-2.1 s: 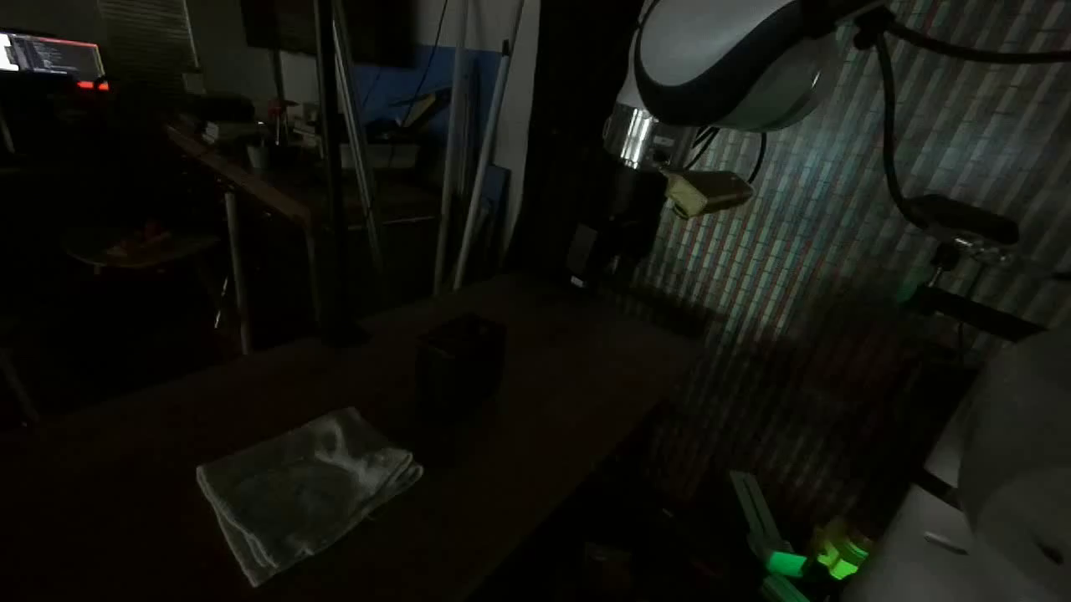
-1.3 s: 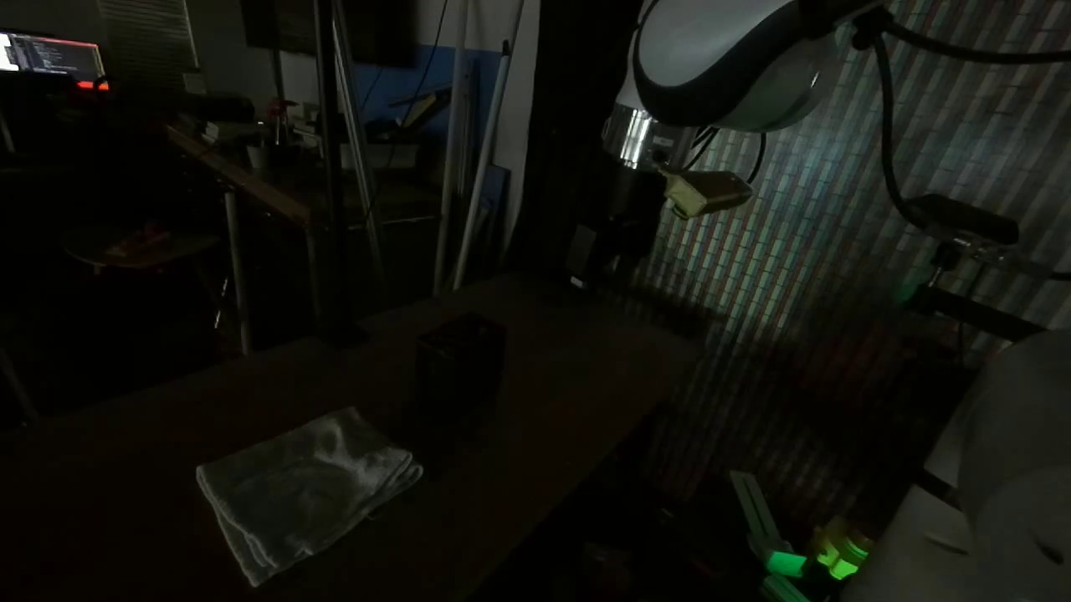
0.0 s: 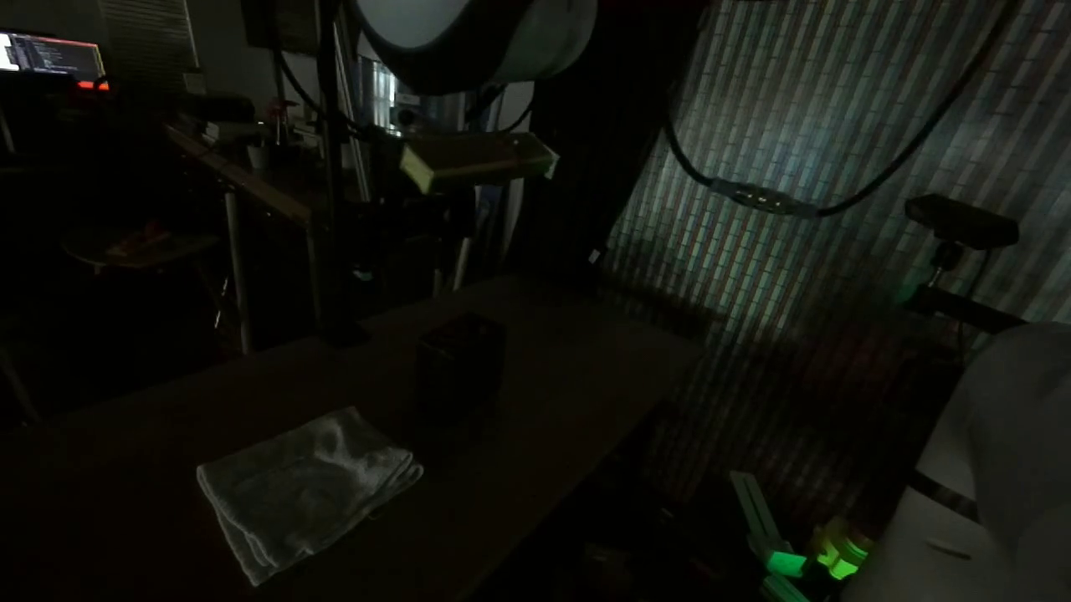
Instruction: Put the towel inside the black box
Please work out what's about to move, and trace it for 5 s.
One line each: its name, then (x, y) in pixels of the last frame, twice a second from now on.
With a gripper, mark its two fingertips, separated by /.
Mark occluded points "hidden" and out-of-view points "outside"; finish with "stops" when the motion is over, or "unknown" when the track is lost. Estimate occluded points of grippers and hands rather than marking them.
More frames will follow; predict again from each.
white towel: (306, 490) (306, 490) (306, 490) (306, 490) (306, 490) (306, 490) (310, 489) (315, 484) (317, 465) (300, 401) (301, 342)
black robot gripper: (365, 293)/(438, 279) (292, 290)/(370, 273) (263, 329)/(338, 305) (259, 384)/(331, 353) (252, 432)/(324, 395) (247, 477)/(318, 436) (259, 481)/(311, 452) (282, 463)/(300, 453) (283, 434)/(300, 425) (268, 362)/(284, 352) (273, 295)/(289, 285)

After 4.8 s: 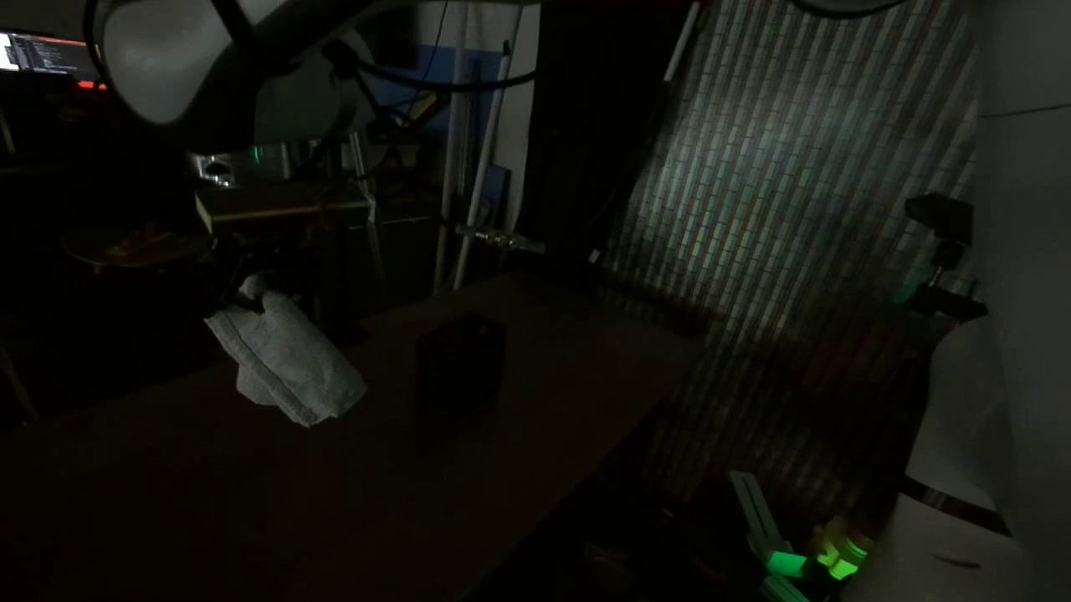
white towel: (286, 355) (329, 324) (445, 313) (483, 300) (480, 314) (475, 337) (477, 343) (447, 354) (434, 361) stops
black box: (460, 366) (460, 366) (460, 366) (460, 366) (460, 366) (458, 370) (457, 375) (429, 387) (415, 395) stops
black robot gripper: (258, 311)/(273, 301) (303, 272)/(317, 264) (423, 271)/(437, 263) (463, 262)/(476, 255) (455, 281)/(469, 274) (443, 319)/(458, 313) (435, 343)/(450, 336) (396, 363)/(411, 356) (379, 369)/(395, 361) (383, 357)/(400, 349) (394, 339)/(411, 331)

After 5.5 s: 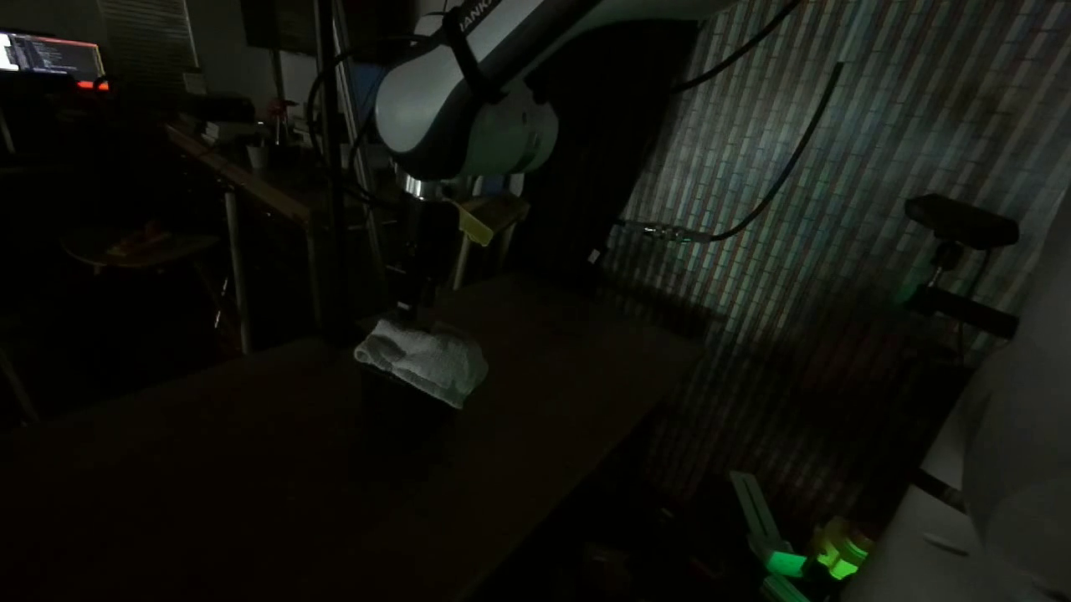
white towel: (423, 360) (423, 360) (423, 359) (423, 358) (415, 352) (404, 344) (394, 339) (390, 348) stops
black box: (410, 398) (410, 398) (410, 398) (408, 398) (403, 393) (397, 388) (390, 382) stops
black robot gripper: (405, 319)/(423, 313) (411, 316)/(425, 312) (410, 322)/(422, 319) (397, 342)/(409, 337) (384, 347)/(397, 342) (371, 348)/(384, 343) (361, 347)/(375, 342) (370, 331)/(383, 326) (370, 317)/(383, 312) (367, 319)/(380, 314) (360, 306)/(374, 301)

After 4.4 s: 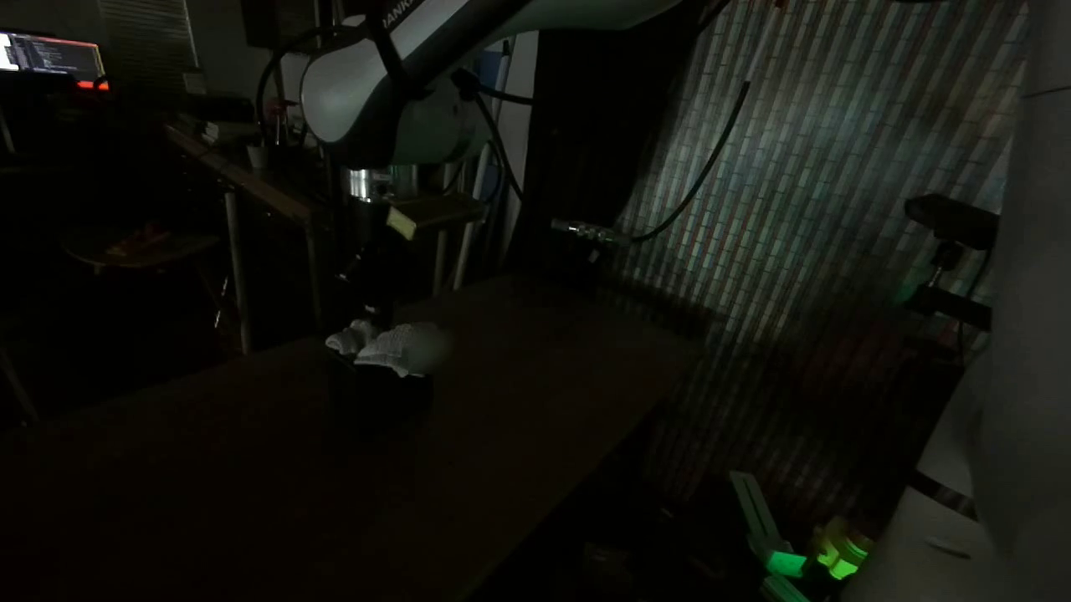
black robot gripper: (368, 323)/(382, 318) (360, 306)/(374, 300) (365, 317)/(378, 312) (370, 330)/(384, 325) (374, 344)/(388, 339) (370, 370)/(383, 365) (368, 384)/(382, 379) (365, 373)/(378, 368) (356, 344)/(369, 339) (352, 327)/(365, 322) (359, 329)/(372, 324)

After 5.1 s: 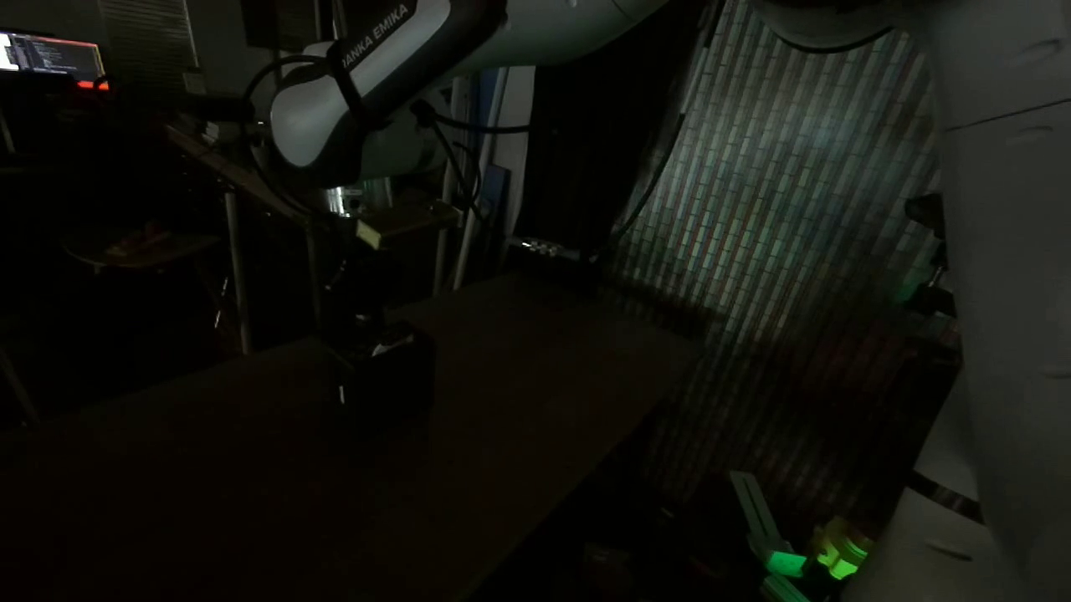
black robot gripper: (361, 331)/(375, 326) (364, 336)/(377, 331) (366, 340)/(379, 335) (370, 346)/(384, 341) (373, 349)/(386, 344) (369, 343)/(383, 338) (369, 342)/(383, 337) (372, 349)/(385, 344) (374, 356)/(387, 351) (373, 373)/(386, 368) (370, 385)/(384, 380)

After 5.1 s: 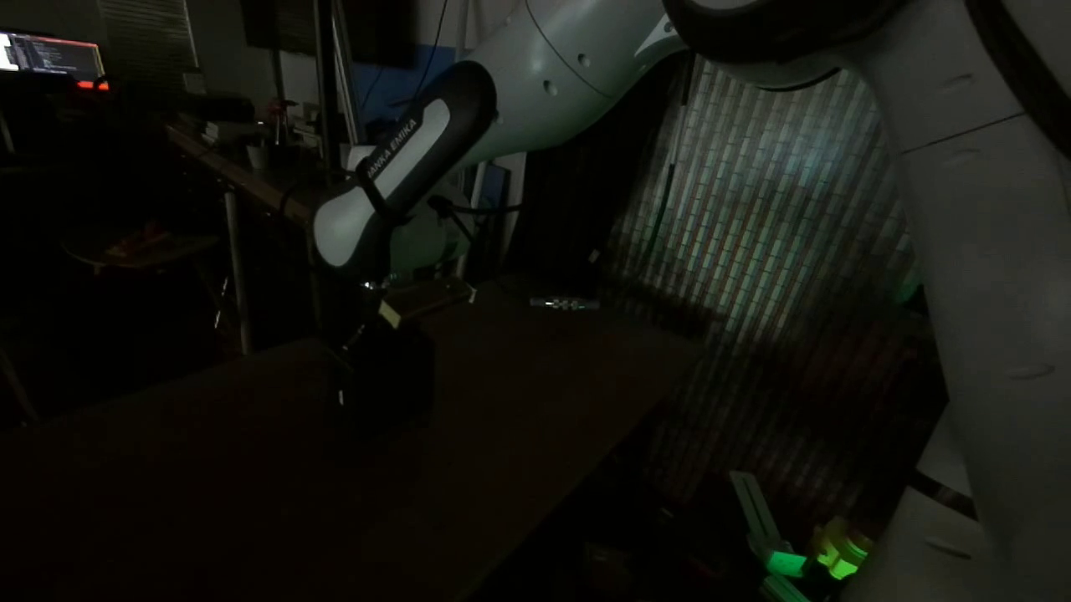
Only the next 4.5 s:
black robot gripper: (370, 386)/(383, 381) (365, 391)/(378, 386) (363, 391)/(377, 386) (362, 390)/(377, 385) (392, 354)/(408, 349) (429, 322)/(446, 317) (454, 318)/(470, 313) (455, 326)/(491, 314) stops

